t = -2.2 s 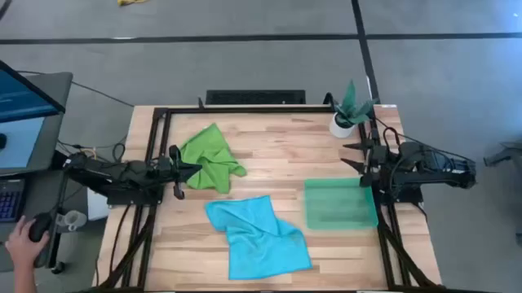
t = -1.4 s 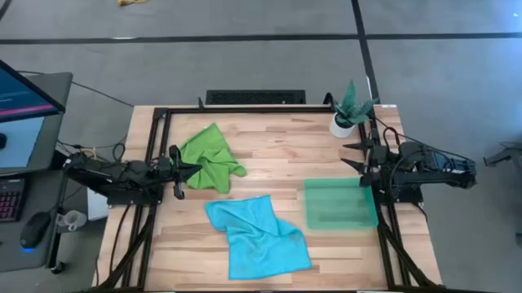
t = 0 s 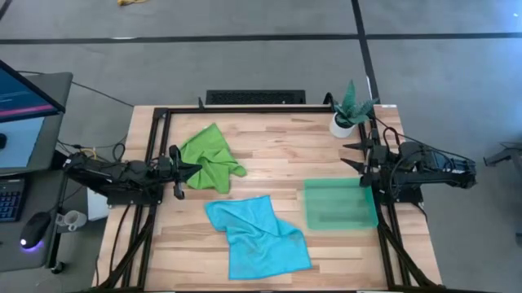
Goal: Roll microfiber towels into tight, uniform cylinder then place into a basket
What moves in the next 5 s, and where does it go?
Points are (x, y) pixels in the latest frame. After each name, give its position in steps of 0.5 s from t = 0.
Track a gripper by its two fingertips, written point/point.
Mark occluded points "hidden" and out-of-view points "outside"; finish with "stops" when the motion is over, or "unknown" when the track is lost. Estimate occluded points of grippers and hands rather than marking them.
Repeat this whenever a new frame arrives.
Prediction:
robot's left gripper: (203, 167)/(203, 167) (203, 166)/(203, 166) (201, 160)/(203, 167) (189, 142)/(193, 153) (206, 155)/(209, 166) (215, 190)/(217, 200) (209, 198)/(214, 206) (208, 200)/(213, 208) (209, 202)/(214, 210) (209, 205)/(214, 211) (211, 206)/(213, 210)

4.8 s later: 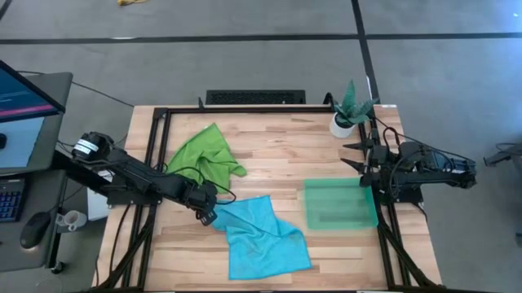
robot's left gripper: (210, 205)/(213, 210) (212, 205)/(213, 206) (215, 201)/(215, 201) (217, 194)/(217, 194) (218, 189)/(218, 189) (224, 188)/(224, 188) stops
robot's right gripper: (340, 159)/(343, 146) (340, 159)/(343, 146) (342, 156)/(344, 144) (348, 148)/(349, 137) (352, 138)/(354, 126) (338, 128)/(344, 116) (308, 134)/(314, 121) (287, 156)/(291, 143) (272, 171)/(275, 159) (265, 189)/(265, 177) (266, 198)/(266, 186)

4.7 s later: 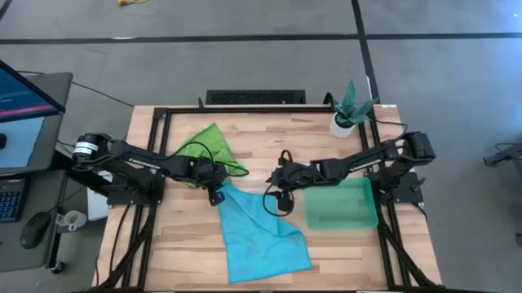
blue microfiber towel: (259, 235) (258, 234) (258, 234) (258, 233) (258, 233) (258, 234) (257, 235) (253, 236) (248, 226) (244, 210) (243, 212)
robot's left gripper: (224, 186)/(224, 186) (224, 186)/(224, 186) (224, 182)/(224, 182) (224, 179)/(224, 179) (224, 182)/(224, 182) (222, 188)/(222, 188) (213, 194)/(213, 194) (207, 202)/(207, 202) (205, 178)/(205, 178) (210, 166)/(210, 166) (210, 171)/(210, 171)
robot's right gripper: (265, 195)/(265, 183) (267, 200)/(268, 188) (271, 203)/(272, 194) (274, 200)/(274, 198) (277, 202)/(277, 201) (275, 203)/(275, 203) (276, 205)/(276, 205) (278, 215)/(278, 215) (283, 195)/(283, 195) (284, 177)/(284, 177) (280, 187)/(280, 187)

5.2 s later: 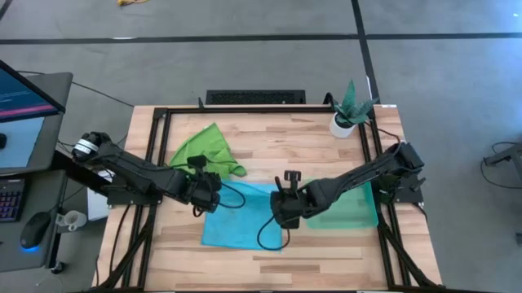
robot's left gripper: (214, 180)/(214, 180) (215, 202)/(215, 202) (209, 217)/(209, 217) (207, 226)/(207, 226) (206, 228)/(206, 228) (205, 227)/(204, 233) (207, 228)/(206, 234) (212, 224)/(212, 230) (237, 212)/(237, 218) (251, 215)/(250, 221) (249, 207)/(248, 213)
robot's right gripper: (279, 197)/(279, 197) (276, 218)/(276, 218) (278, 231)/(278, 231) (281, 238)/(281, 238) (278, 244)/(278, 244) (279, 245)/(279, 245) (279, 248)/(278, 245) (283, 248)/(281, 238) (288, 228)/(287, 221) (286, 224)/(286, 218) (285, 218)/(285, 211)

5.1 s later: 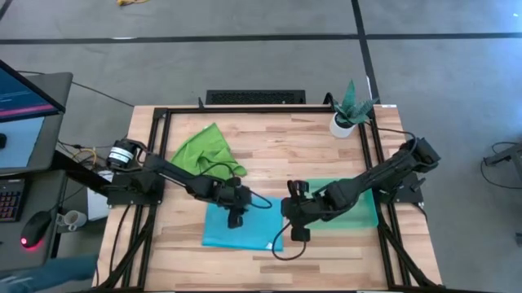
blue microfiber towel: (243, 222) (244, 215) (245, 229) (245, 229) (249, 219) (249, 209) (249, 207) (254, 218) (255, 221) (255, 223) (254, 229)
robot's left gripper: (248, 204)/(248, 209) (244, 201)/(247, 205) (252, 209)/(254, 214) (262, 214)/(260, 220) (257, 192)/(259, 198) (248, 178)/(250, 184) (244, 219)/(245, 225) (257, 237)/(256, 243) (257, 205)/(257, 211) (252, 188)/(254, 194) (240, 198)/(243, 202)
robot's right gripper: (285, 216)/(285, 209) (293, 214)/(292, 208) (296, 219)/(296, 213) (294, 215)/(295, 209) (295, 212)/(296, 206) (296, 214)/(297, 208) (294, 218)/(295, 212) (295, 221)/(295, 214) stops

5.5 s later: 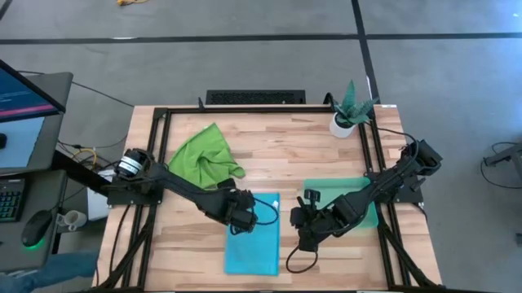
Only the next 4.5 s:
blue microfiber towel: (253, 234) (253, 234) (252, 230) (254, 220) (255, 214) stops
robot's left gripper: (242, 199)/(244, 204) (251, 209)/(252, 215) (247, 198)/(248, 204) (250, 186)/(251, 191) (242, 213)/(241, 219) (233, 236)/(231, 243) (232, 240)/(229, 251) (236, 239)/(232, 250) (236, 241)/(232, 252) (235, 245)/(233, 249)
robot's right gripper: (294, 224)/(295, 217) (291, 226)/(292, 219) (293, 230)/(294, 223) (292, 231)/(293, 225) (292, 240)/(293, 233) (290, 246)/(290, 236) (279, 258)/(277, 244) (275, 260)/(273, 247) (275, 260)/(274, 247) (275, 250)/(276, 246)

